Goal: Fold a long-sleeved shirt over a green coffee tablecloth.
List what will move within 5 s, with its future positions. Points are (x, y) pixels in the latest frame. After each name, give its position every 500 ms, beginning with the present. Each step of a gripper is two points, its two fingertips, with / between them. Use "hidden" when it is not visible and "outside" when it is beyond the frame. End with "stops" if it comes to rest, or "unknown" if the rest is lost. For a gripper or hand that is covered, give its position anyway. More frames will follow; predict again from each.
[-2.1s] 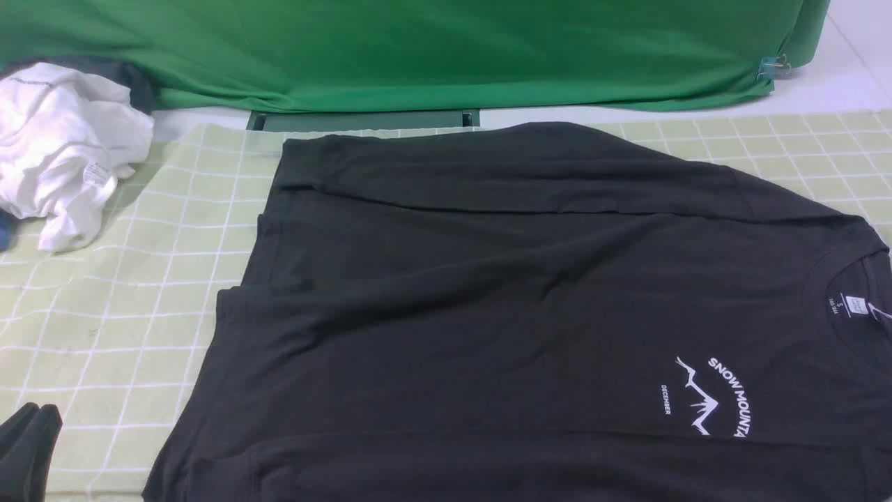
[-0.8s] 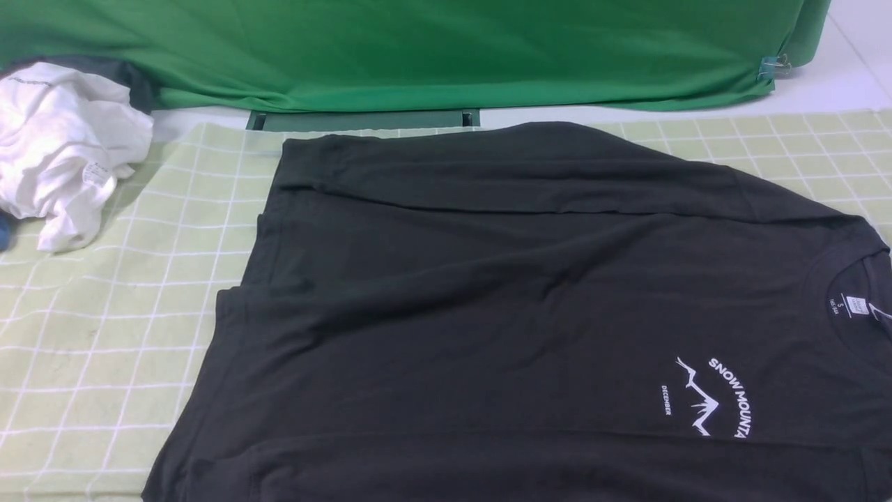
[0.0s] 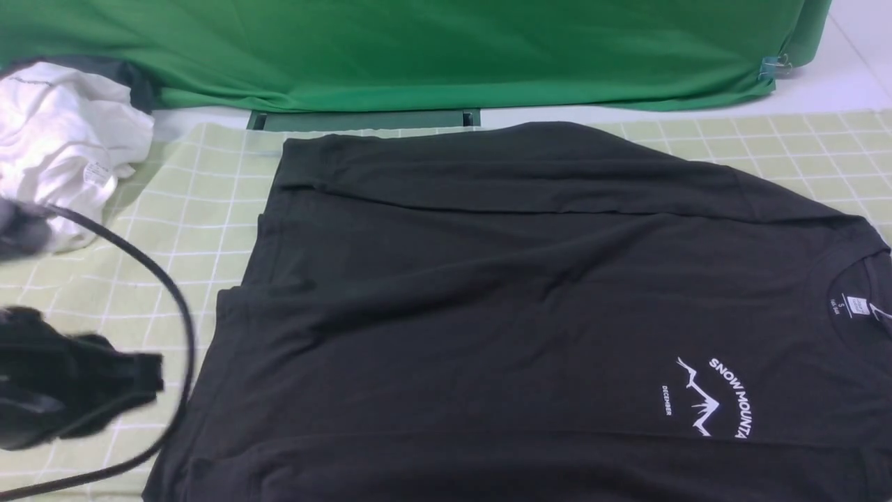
robot's left gripper: (137, 384)/(142, 384) (193, 461)/(194, 461) (184, 455)/(234, 462) (206, 472)/(210, 472) (232, 344)/(234, 345) (250, 165)/(252, 166) (257, 207)/(258, 208) (267, 184)/(271, 185) (232, 161)/(280, 170) (262, 154)/(303, 150) (275, 174)/(312, 171)
robot's right gripper: outside outside outside outside outside outside outside outside outside stops

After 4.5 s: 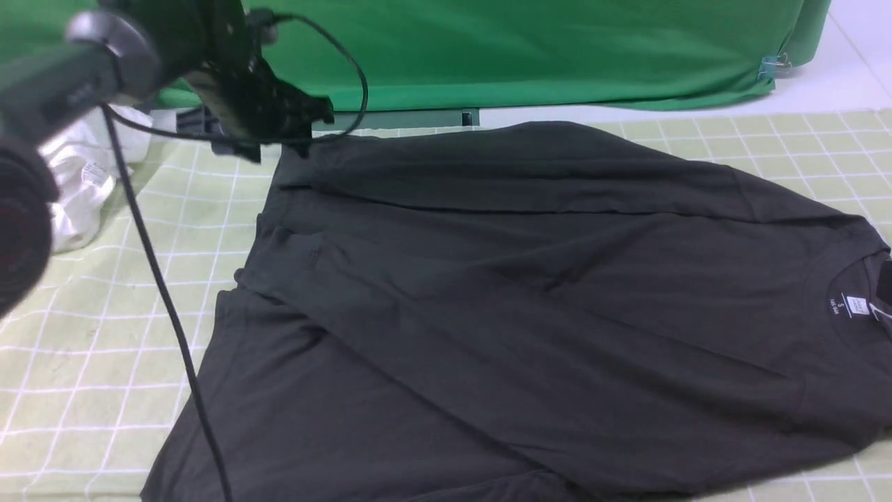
robot's left gripper: (262, 154)/(303, 150) (275, 174)/(312, 171) (297, 172)/(298, 172) (275, 170)/(289, 169) (270, 182)/(304, 178) (284, 180)/(290, 180) (261, 183)/(293, 184) (278, 185)/(304, 185) (275, 161)/(296, 162) (275, 181)/(300, 181) (288, 185)/(291, 185)
robot's right gripper: outside (891, 277)/outside (890, 280)/outside (890, 280)/outside (890, 280)/outside (890, 280)/outside (890, 280)/outside (890, 281)/outside (889, 282)/outside (886, 299)/outside (886, 299)/outside

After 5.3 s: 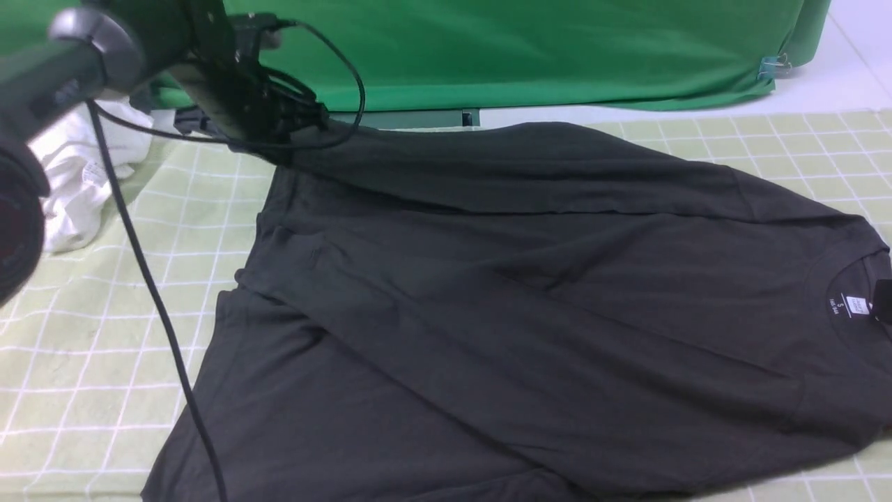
black long-sleeved shirt: (530, 326) (530, 330) (530, 333) (530, 334) (530, 335) (530, 335) (531, 336) (534, 341) (542, 359) (545, 331) (548, 299)
robot's left gripper: (282, 156)/(285, 156) (281, 192)/(285, 192) (264, 304)/(267, 304) (234, 363)/(252, 365) (133, 485)/(202, 493) (183, 490)/(197, 491) (161, 475)/(164, 475) (155, 492)/(158, 492) outside (170, 356)/(174, 356) (243, 183)/(246, 183)
robot's right gripper: (887, 293)/outside (878, 266)/outside (858, 250)/(880, 244) (857, 247)/(882, 240) (853, 265)/(879, 259) (863, 346)/(882, 337) outside/(726, 474) outside/(702, 471) outside (791, 451)/(793, 448) (752, 263)/(754, 261)

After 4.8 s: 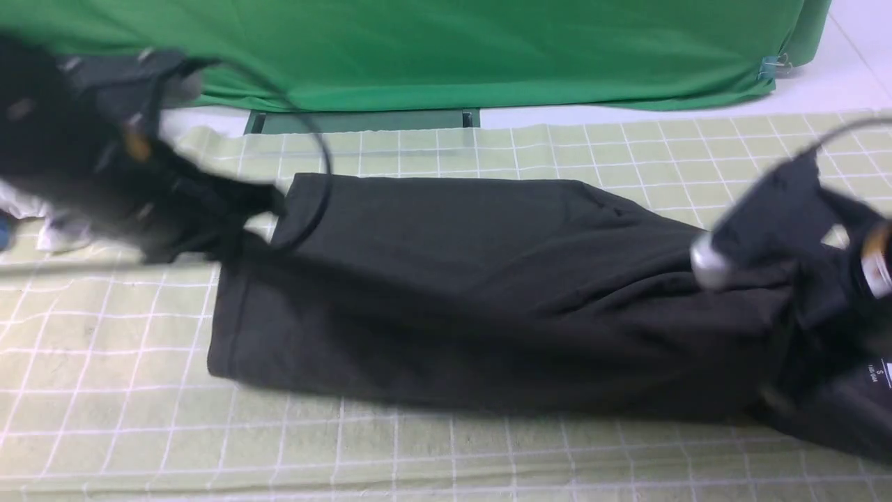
black long-sleeved shirt: (546, 307) (550, 288) (554, 270) stops
robot's left gripper: (227, 230)/(230, 230) (270, 153)/(273, 153) (279, 152)/(286, 151) (307, 117)/(332, 113) (478, 234)/(478, 234) (411, 163)/(412, 163) (379, 131)/(380, 131) (391, 274)/(392, 274) stops
robot's right gripper: (779, 339)/(781, 337) (711, 209)/(712, 207) (661, 194)/(676, 180) (757, 111)/(761, 108) (780, 88)/(781, 88) (752, 108)/(752, 108) (810, 120)/(811, 120) outside (857, 275)/(889, 274) (853, 292)/(873, 291) outside

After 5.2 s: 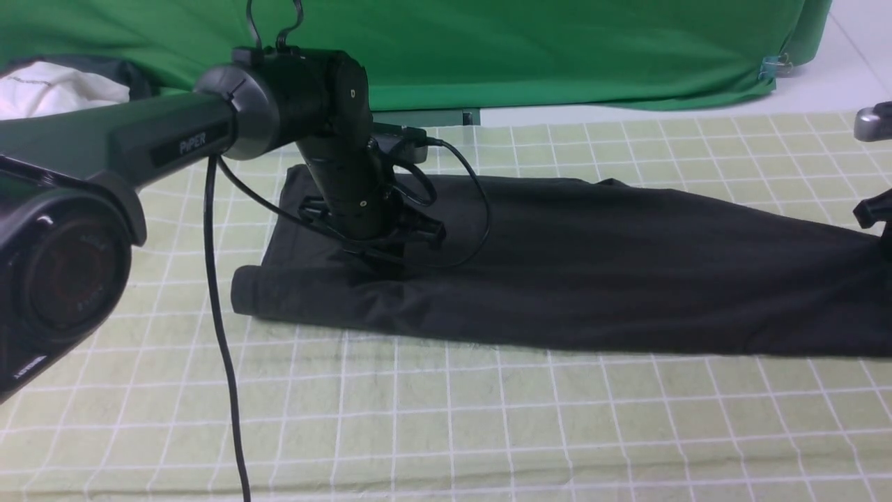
black long-sleeved shirt: (562, 266) (563, 266) (570, 268) (577, 269) (564, 267) (538, 263) (511, 262) (493, 265) stops
robot's left gripper: (391, 273)/(392, 274) (374, 202)/(375, 203) (306, 228)/(307, 228) (303, 223)/(305, 224) (280, 200)/(281, 200) (268, 198)/(270, 198) (237, 206)/(238, 207) (198, 193)/(199, 193) (299, 175)/(300, 175) (372, 250)/(374, 251) (344, 318)/(345, 319)
robot's right gripper: (891, 251)/outside outside (882, 302)/outside outside outside (677, 155)/(681, 156) (413, 204)/(416, 204) (329, 240)/(356, 243) (473, 127)/(477, 126) (586, 240)/(586, 240) (623, 342)/(623, 342)

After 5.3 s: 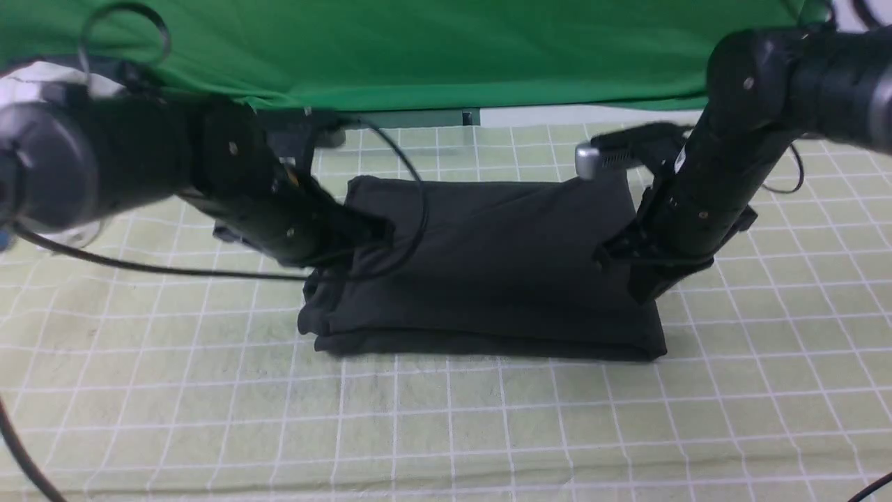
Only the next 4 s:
robot's left gripper: (345, 264)/(346, 264) (407, 320)/(408, 320) (387, 303)/(388, 303) (212, 155)/(213, 155) (107, 266)/(108, 266) (112, 295)/(114, 296) (101, 288)/(103, 288) outside (38, 421)/(40, 422)
robot's right gripper: (635, 297)/(635, 297) (615, 306)/(615, 306) (671, 286)/(672, 286) outside outside outside outside stops

